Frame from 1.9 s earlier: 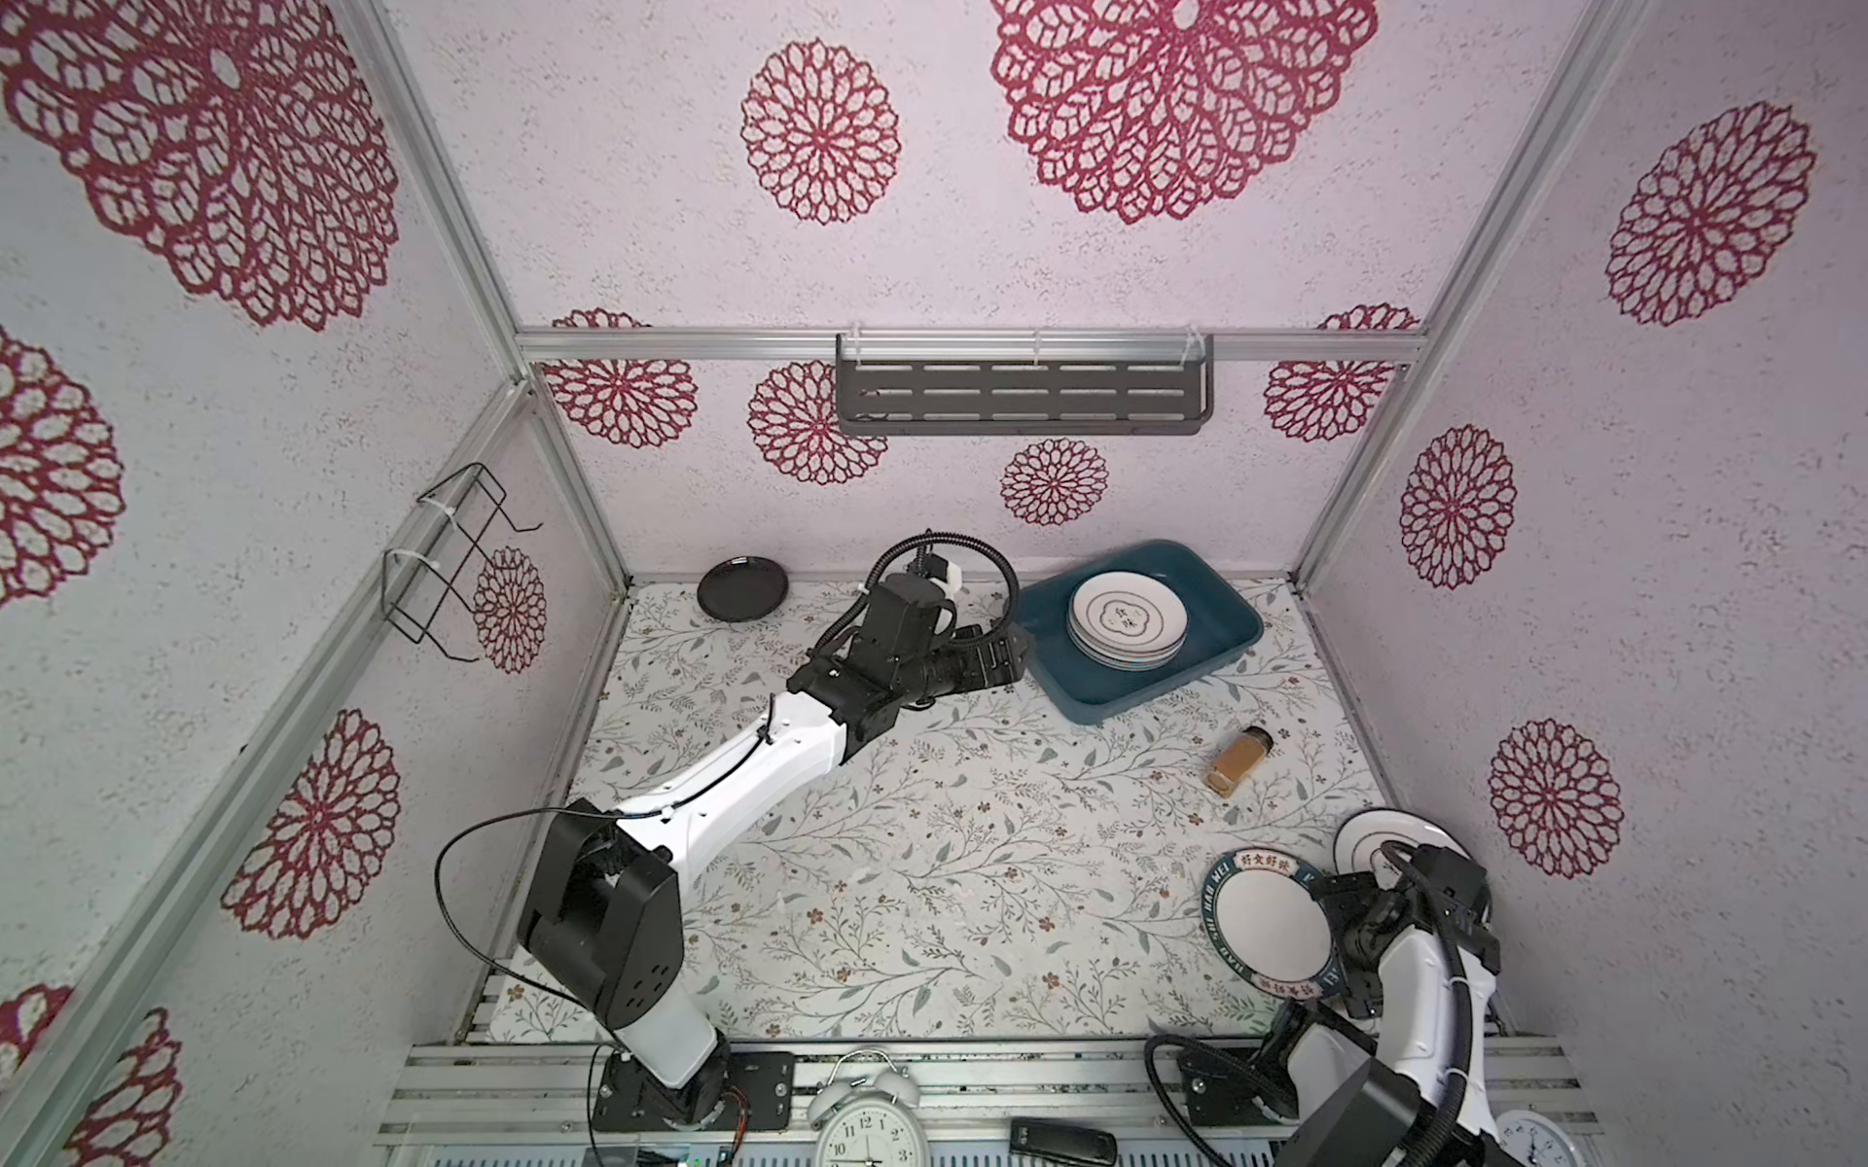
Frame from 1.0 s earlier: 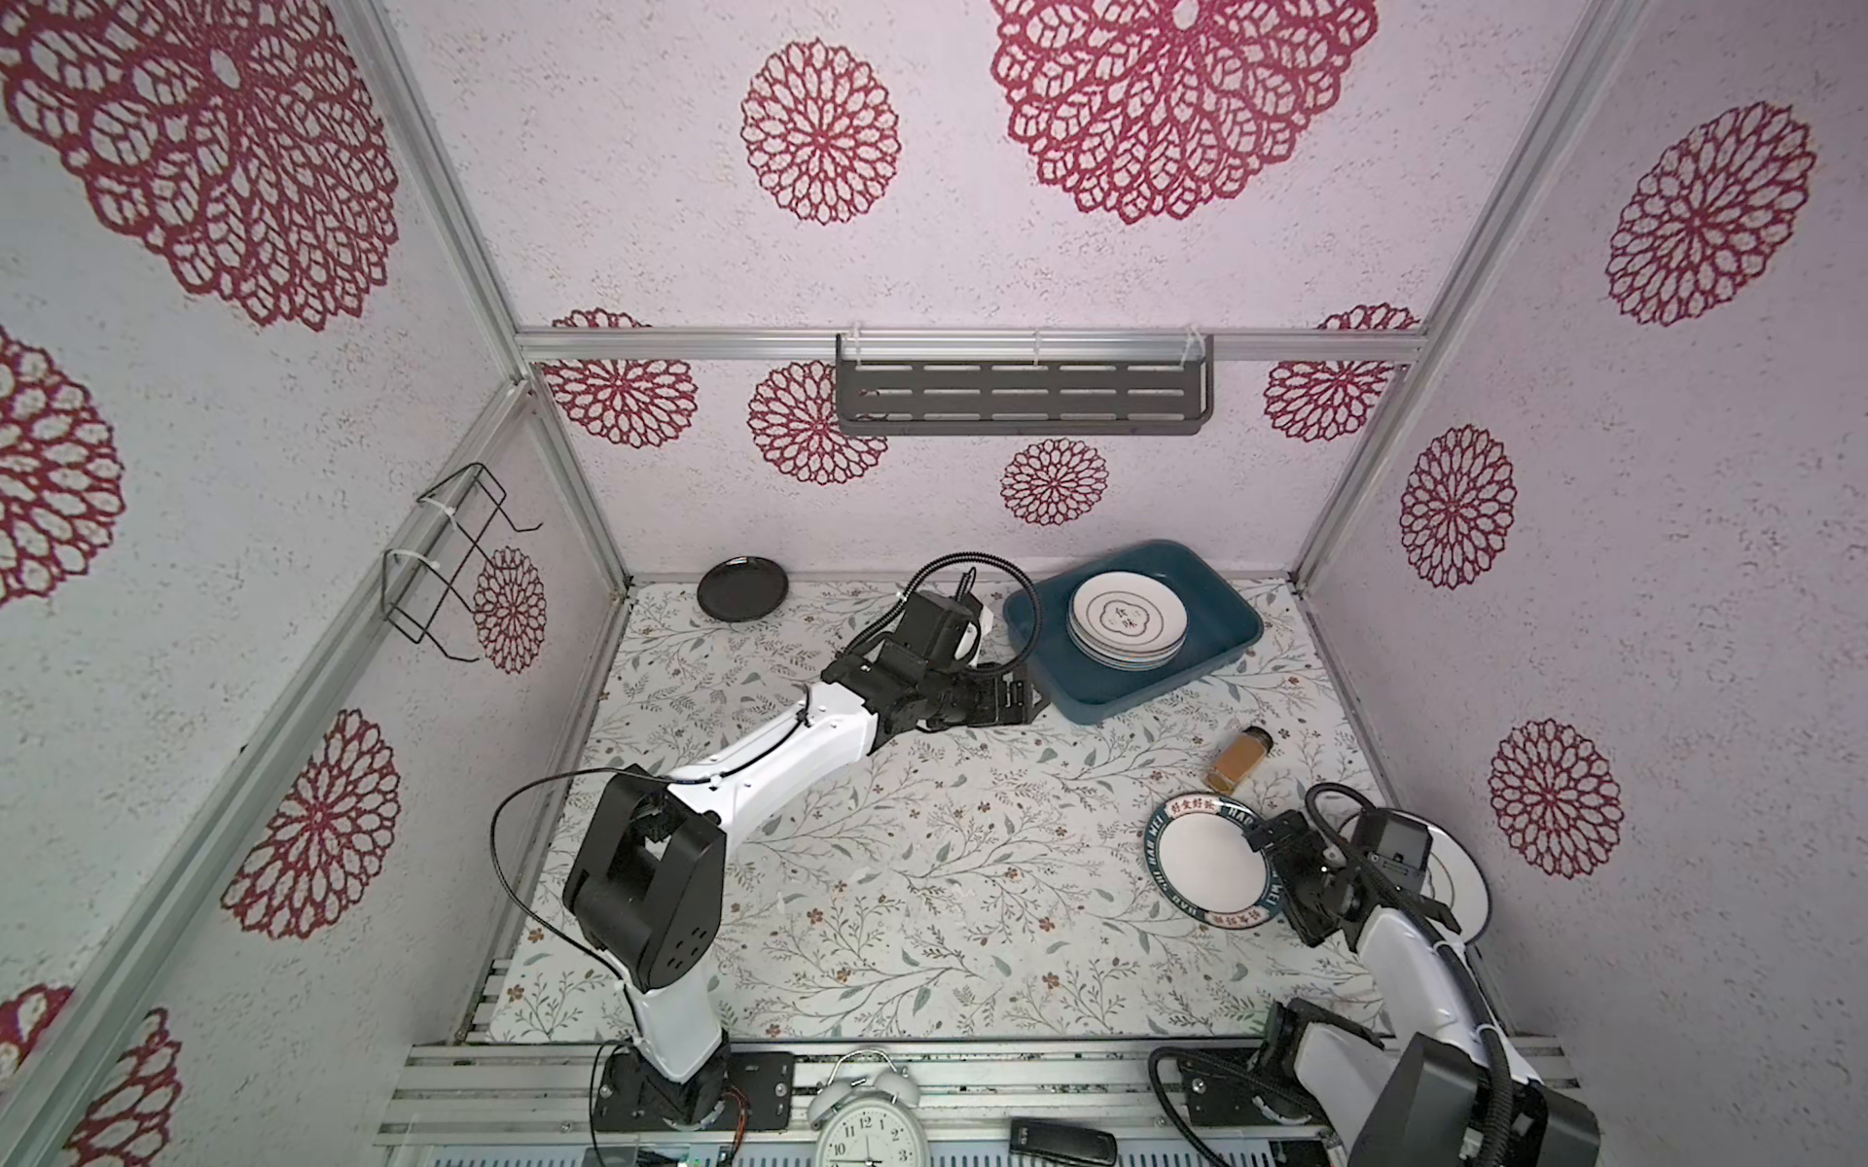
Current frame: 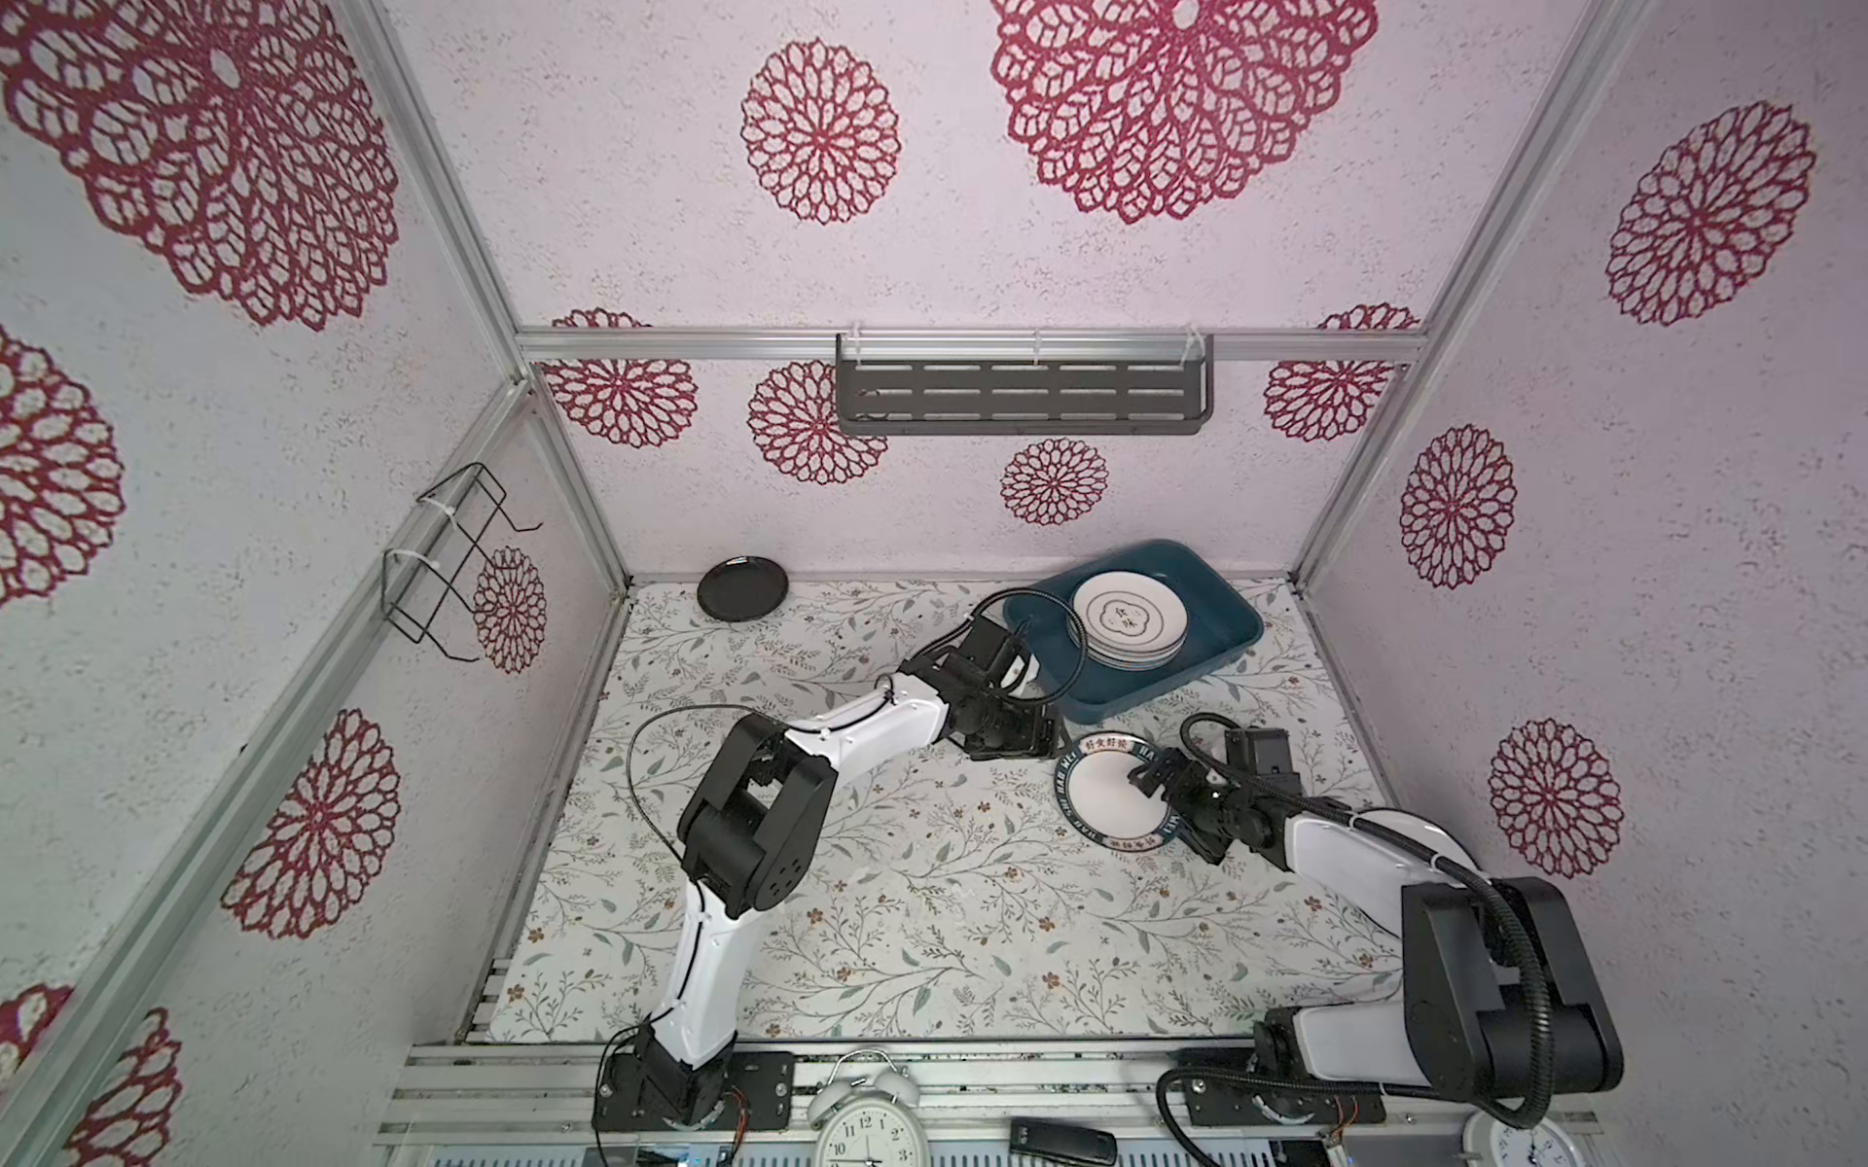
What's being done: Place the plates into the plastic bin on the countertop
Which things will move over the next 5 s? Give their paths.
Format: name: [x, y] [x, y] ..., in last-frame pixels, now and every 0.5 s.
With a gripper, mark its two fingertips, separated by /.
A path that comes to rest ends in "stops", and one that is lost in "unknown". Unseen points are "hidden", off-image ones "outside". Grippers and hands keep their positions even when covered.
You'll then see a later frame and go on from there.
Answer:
green-rimmed white plate: [1115, 794] [1099, 790] [1092, 788] [1092, 791] [1077, 811] [1083, 759] [1065, 648] [1048, 615] [1048, 613] [1054, 624] [1084, 623]
robot's left gripper: [1022, 753]/[1072, 750] [1014, 766]/[1053, 760] [1022, 771]/[1048, 766] [1044, 773]/[1048, 772] [1022, 791]/[1025, 790] [1021, 738]/[1025, 737] [1002, 639]/[1006, 637] [990, 616]/[992, 613] [989, 613]/[992, 610] [973, 611]/[1002, 582] [930, 592]/[969, 560]
robot's right gripper: [1130, 777]/[1174, 825] [1111, 765]/[1157, 811] [1112, 773]/[1160, 819] [1107, 776]/[1155, 820] [1126, 748]/[1176, 792] [1146, 710]/[1192, 754] [1125, 656]/[1164, 694] [1101, 627]/[1126, 658] [1100, 626]/[1104, 632] [1101, 639]/[1103, 641] [1128, 624]/[1130, 627]

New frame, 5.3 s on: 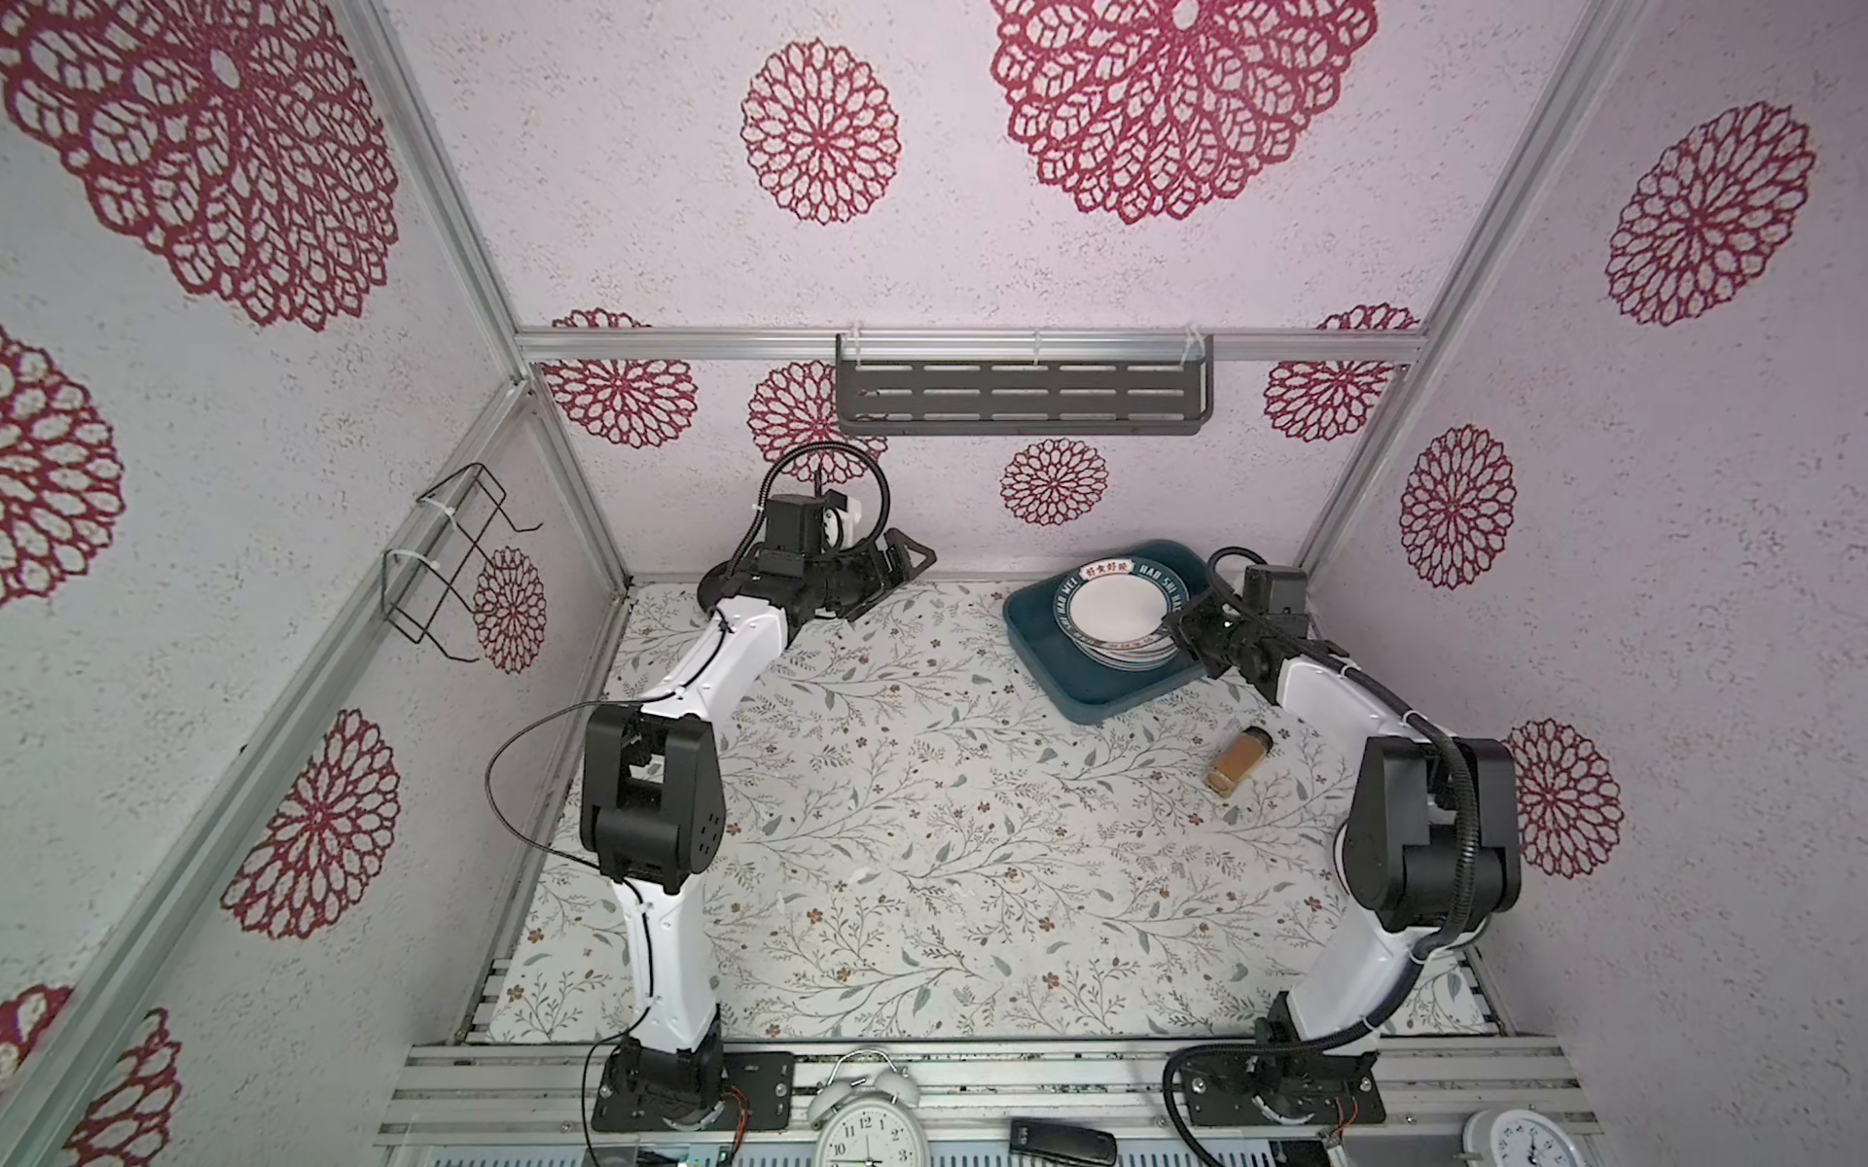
robot's left gripper: [892, 587]/[934, 556] [862, 585]/[908, 556] [844, 567]/[889, 537] [847, 571]/[891, 541] [849, 579]/[892, 549] [854, 577]/[895, 546] [881, 587]/[925, 558] [910, 602]/[960, 576] [934, 619]/[988, 597] [959, 645]/[1018, 628] [983, 666]/[1046, 654]
robot's right gripper: [1165, 617]/[1167, 620] [1174, 609]/[1176, 612] [1168, 605]/[1178, 623] [1164, 603]/[1184, 638] [1156, 592]/[1189, 641] [1160, 578]/[1198, 626] [1195, 595]/[1241, 645] [1243, 629]/[1291, 685] [1272, 673]/[1320, 734] [1296, 729]/[1341, 797] [1314, 785]/[1353, 860]

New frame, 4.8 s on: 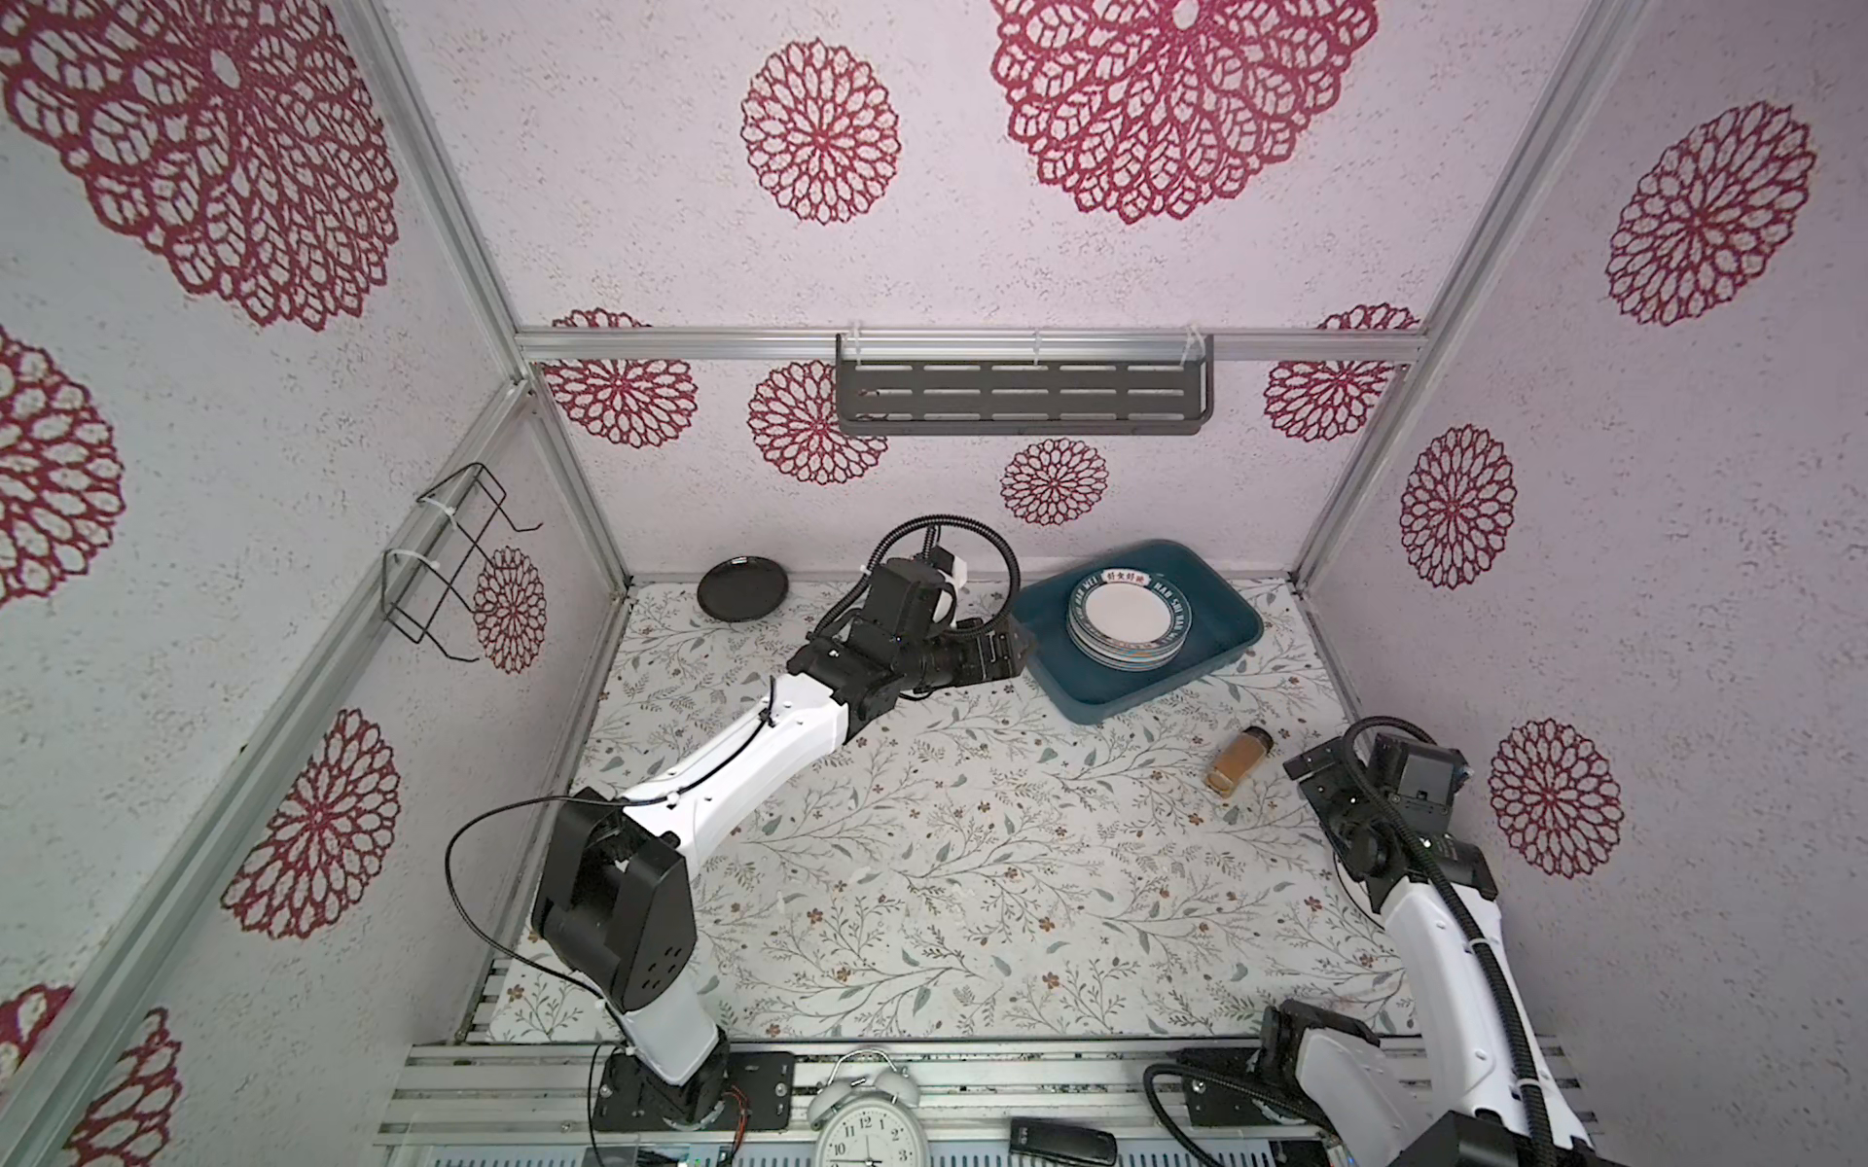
white plate with thin dark rim: [1413, 878] [1413, 878] [1413, 878] [1413, 878] [1413, 878] [1413, 878] [1412, 878] [1406, 867] [1387, 828] [1369, 785] [1331, 715]
robot's left gripper: [974, 657]/[1037, 644] [993, 680]/[1059, 671] [1000, 682]/[1066, 676] [999, 686]/[1066, 680] [999, 677]/[1066, 672] [994, 678]/[1061, 673] [991, 677]/[1060, 672] [991, 676]/[1059, 671] [990, 675]/[1058, 668] [994, 667]/[1060, 659] [996, 650]/[1059, 638]
robot's right gripper: [1305, 758]/[1348, 830] [1328, 834]/[1354, 916] [1322, 878]/[1328, 961] [1355, 879]/[1347, 951] [1374, 881]/[1355, 938] [1376, 891]/[1355, 933] [1366, 903]/[1352, 926] [1357, 916]/[1353, 921] [1346, 908]/[1344, 911] [1364, 842]/[1363, 845] [1342, 774]/[1342, 778]

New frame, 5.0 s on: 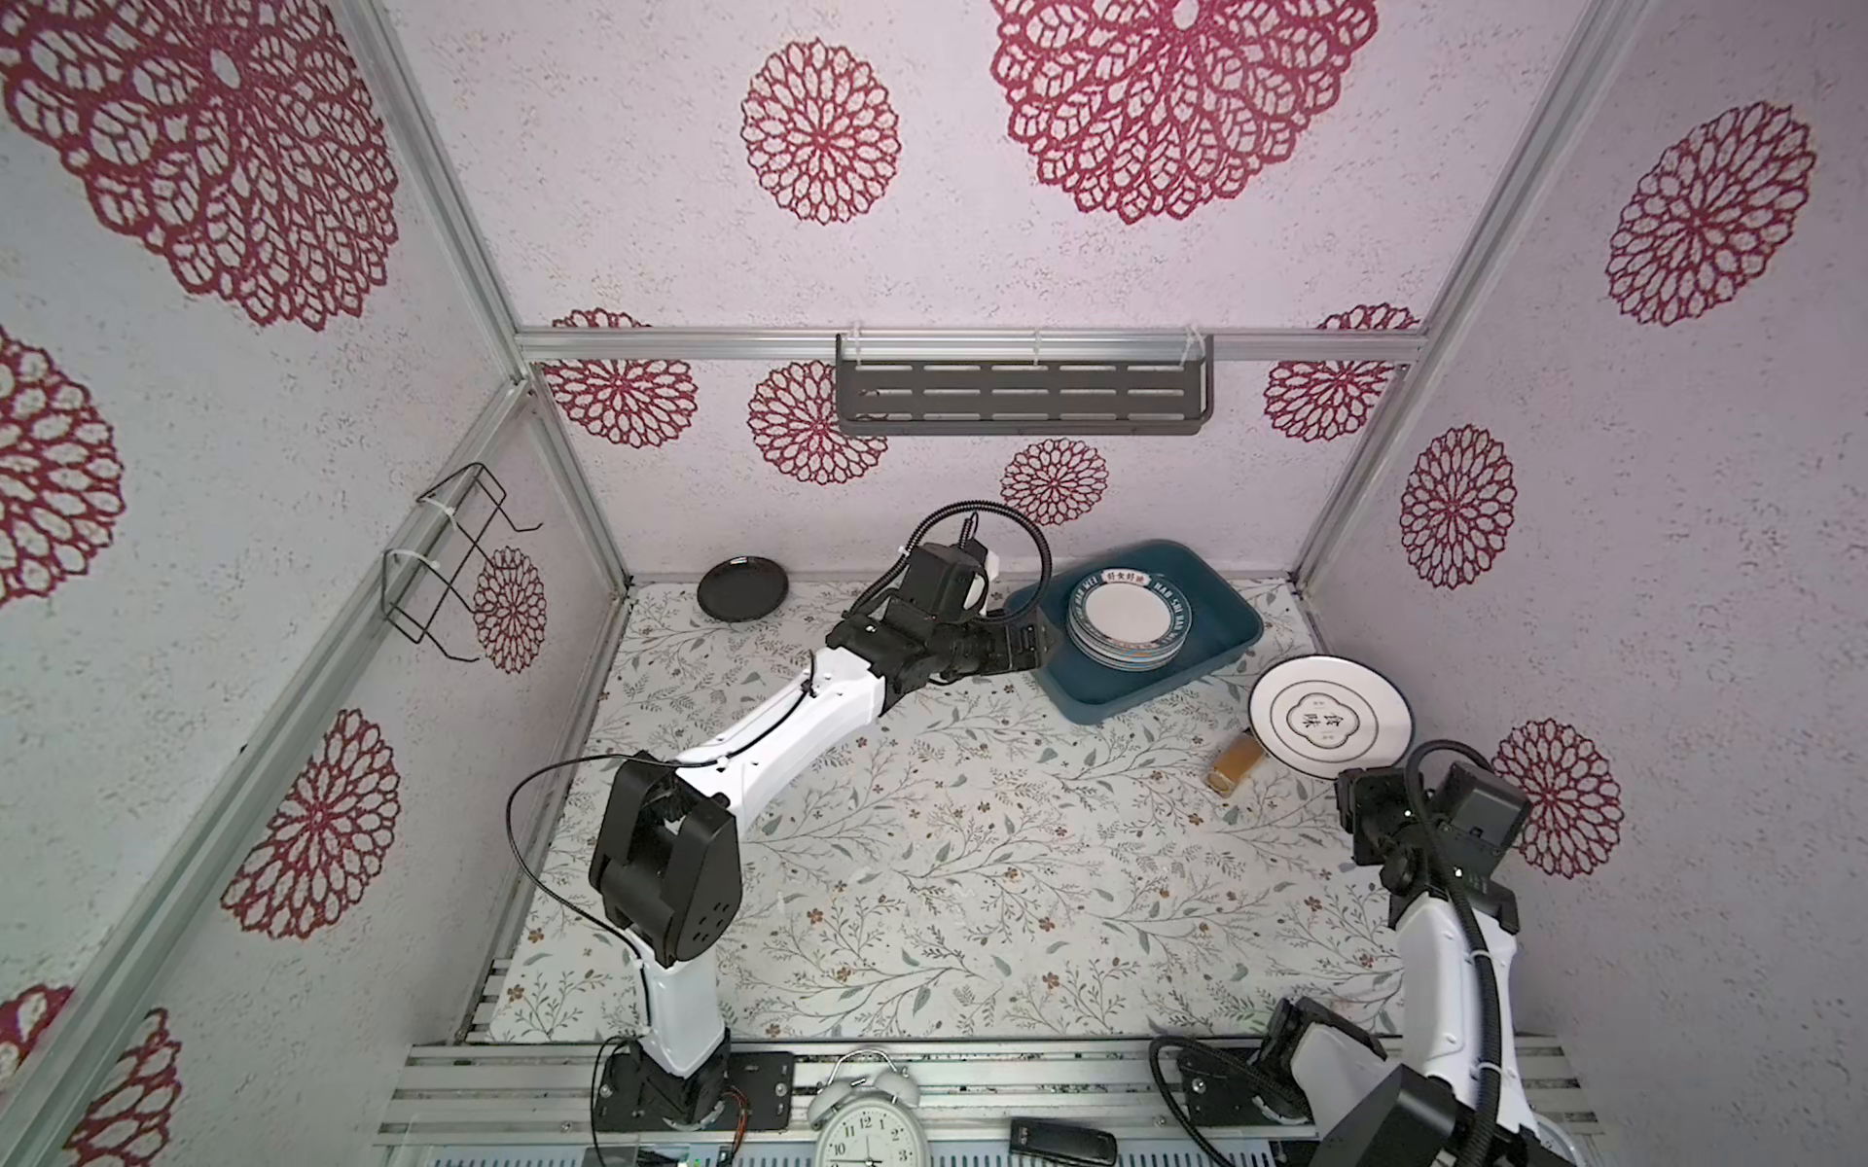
white plate with thin dark rim: [1331, 715] [1249, 645] [1165, 601] [1130, 595] [1124, 595] [1127, 607] stops
robot's left gripper: [996, 650]/[1059, 638] [962, 624]/[1022, 606] [929, 601]/[985, 576] [908, 620]/[964, 594] [895, 617]/[951, 589] [891, 632]/[947, 604] [874, 637]/[932, 609] [831, 660]/[895, 629] [741, 654]/[791, 606] [693, 655]/[720, 598] [710, 660]/[719, 605]
robot's right gripper: [1342, 774]/[1342, 778] [1278, 693]/[1279, 697] [1202, 636]/[1203, 639] [1167, 625]/[1168, 627] [1159, 626]/[1161, 629] [1158, 618]/[1167, 642] [1158, 609]/[1181, 651] [1158, 597]/[1189, 649] [1150, 583]/[1189, 634] [1124, 568]/[1165, 615] [1107, 575]/[1148, 623]

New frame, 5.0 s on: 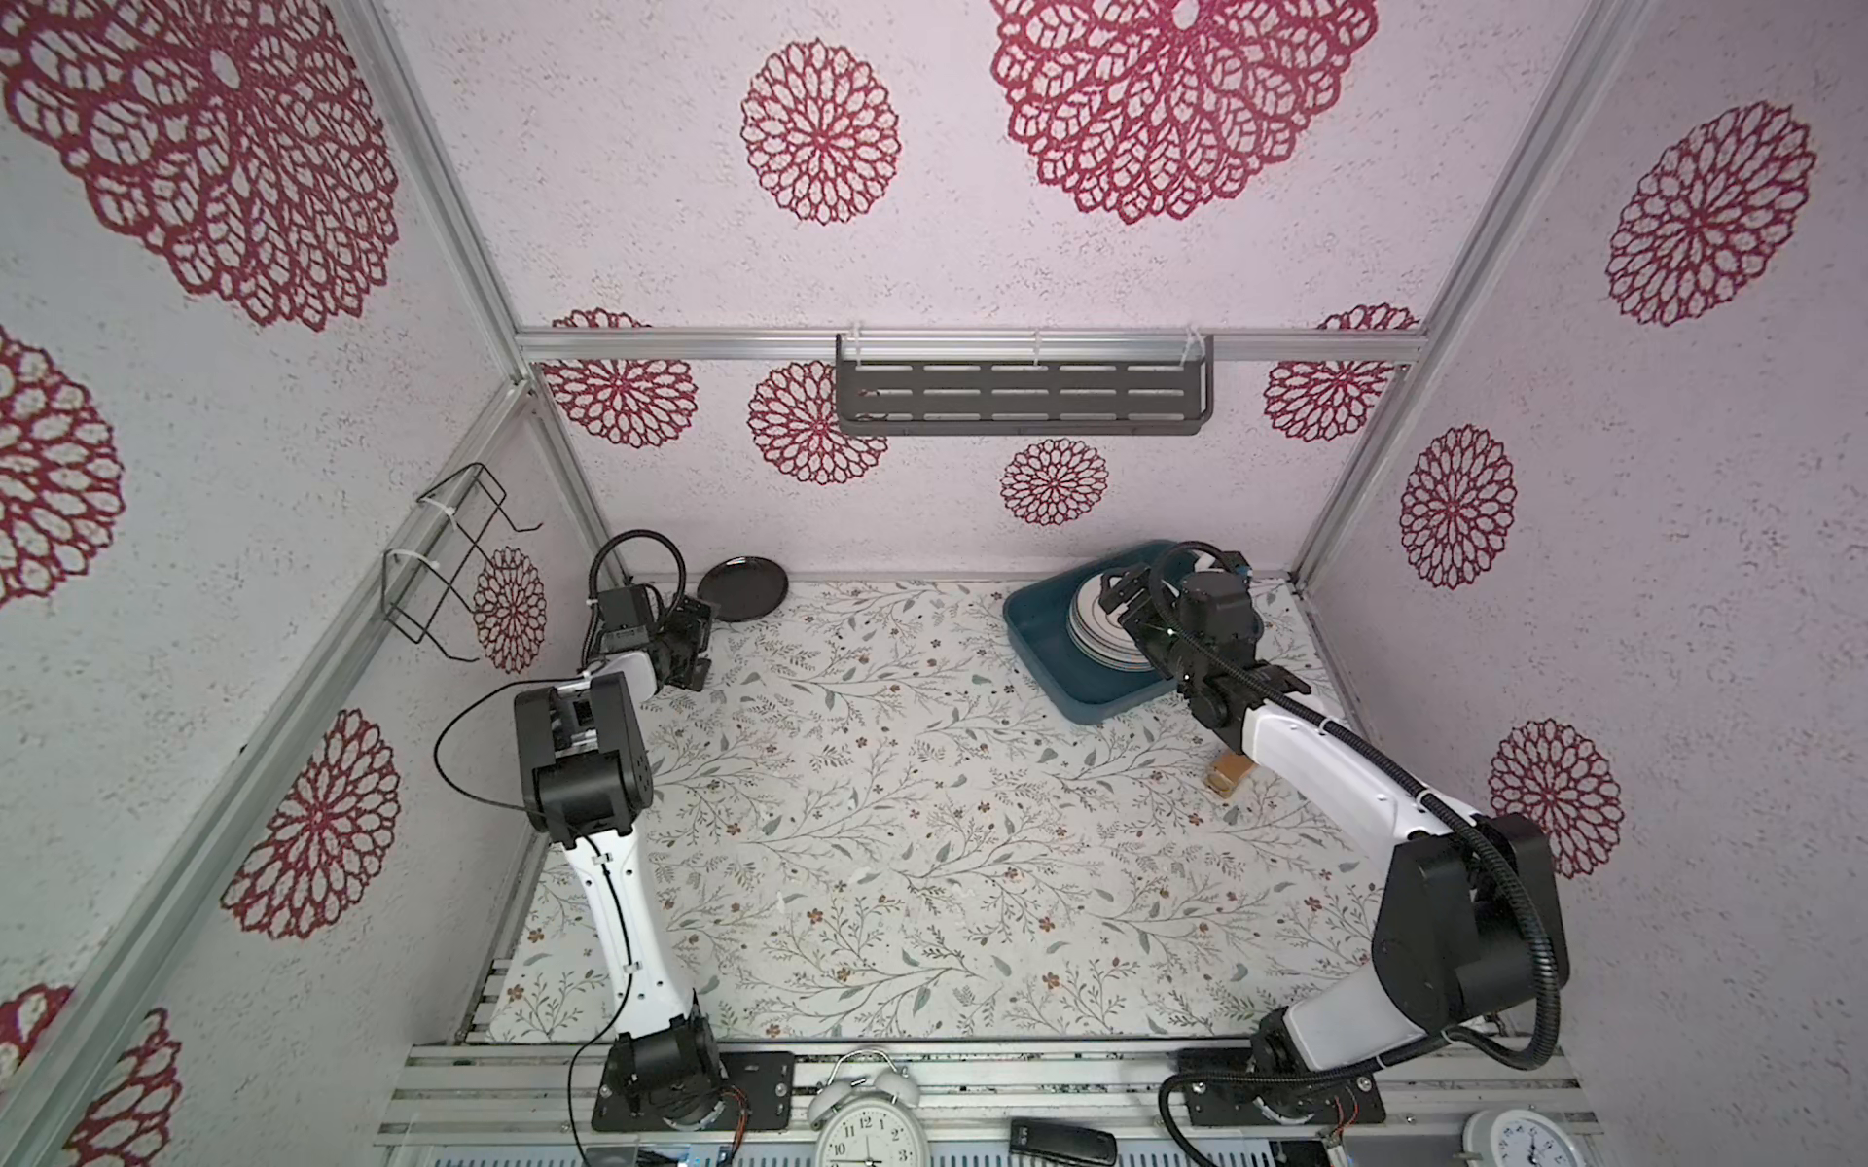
small black plate: [741, 589] [741, 589] [741, 589] [738, 581] [741, 592] [791, 619] [861, 639] [928, 656] [989, 660] [1011, 659] [1019, 663]
robot's left gripper: [710, 660]/[719, 605] [722, 636]/[723, 595] [732, 628]/[732, 609] [735, 623]/[735, 619] [738, 633]/[738, 629] [782, 656]/[783, 651] [843, 674]/[844, 670] [892, 697]/[894, 693] [952, 691]/[956, 688] [975, 689]/[978, 686] [972, 691]/[992, 673]
robot's right gripper: [1107, 575]/[1148, 623] [1112, 576]/[1154, 628] [1121, 583]/[1165, 636] [1125, 581]/[1168, 636] [1123, 587]/[1166, 641] [1173, 640]/[1217, 697] [1184, 688]/[1236, 742] [1124, 694]/[1178, 736] [1058, 662]/[1094, 692] [1058, 673]/[1075, 687] [1062, 681]/[1064, 683]

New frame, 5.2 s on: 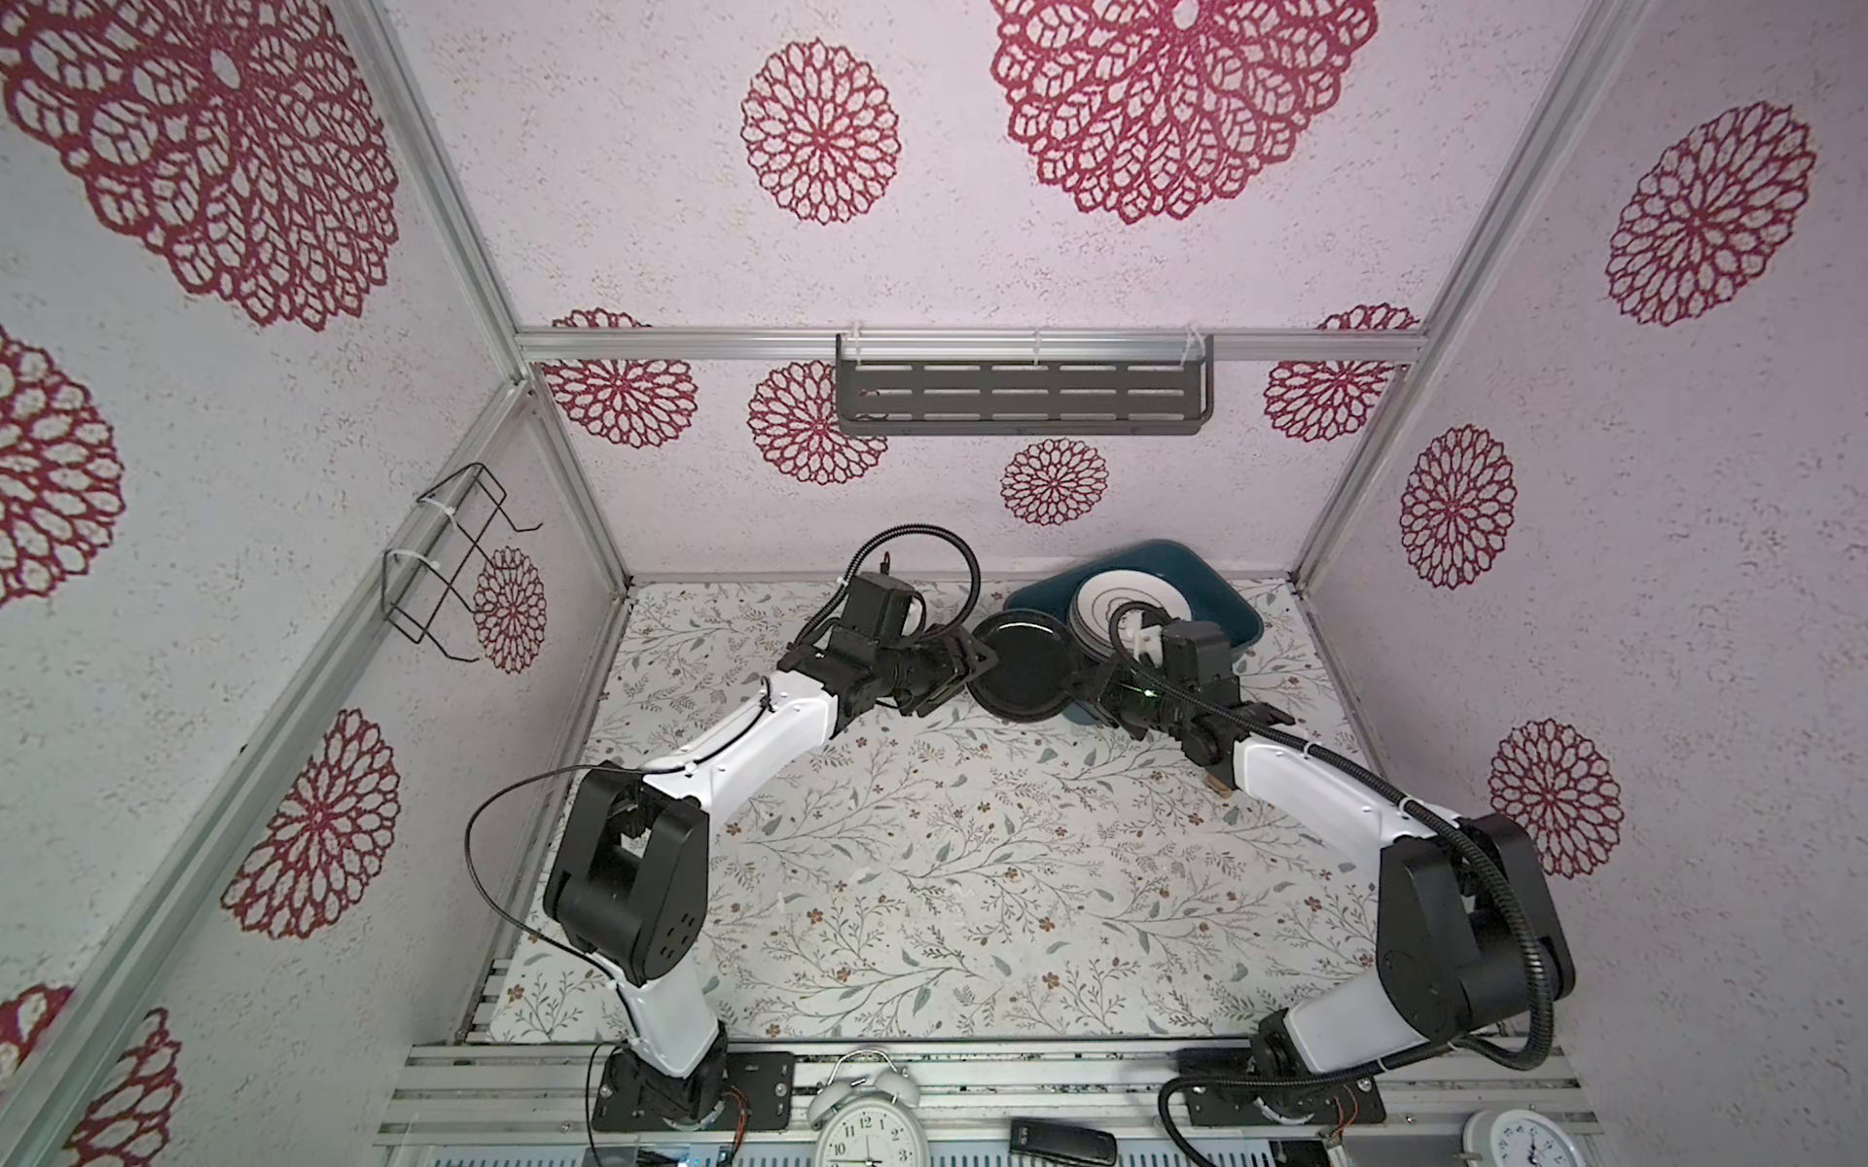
small black plate: [1022, 665] [1030, 633] [1063, 620] [1097, 608] [1130, 595] stops
robot's left gripper: [964, 685]/[997, 658] [908, 637]/[963, 604] [870, 591]/[928, 567] [840, 573]/[902, 551] [812, 571]/[875, 547] [803, 568]/[865, 542] [807, 569]/[867, 542] stops
robot's right gripper: [1064, 683]/[1067, 685] [1075, 653]/[1077, 656] [1126, 617]/[1128, 619] [1162, 614]/[1164, 617] [1163, 615]/[1165, 618] [1165, 619]/[1166, 622] [1163, 622]/[1167, 629] [1160, 617]/[1170, 633] [1153, 597]/[1177, 634] [1151, 585]/[1183, 633] [1167, 588]/[1205, 637]

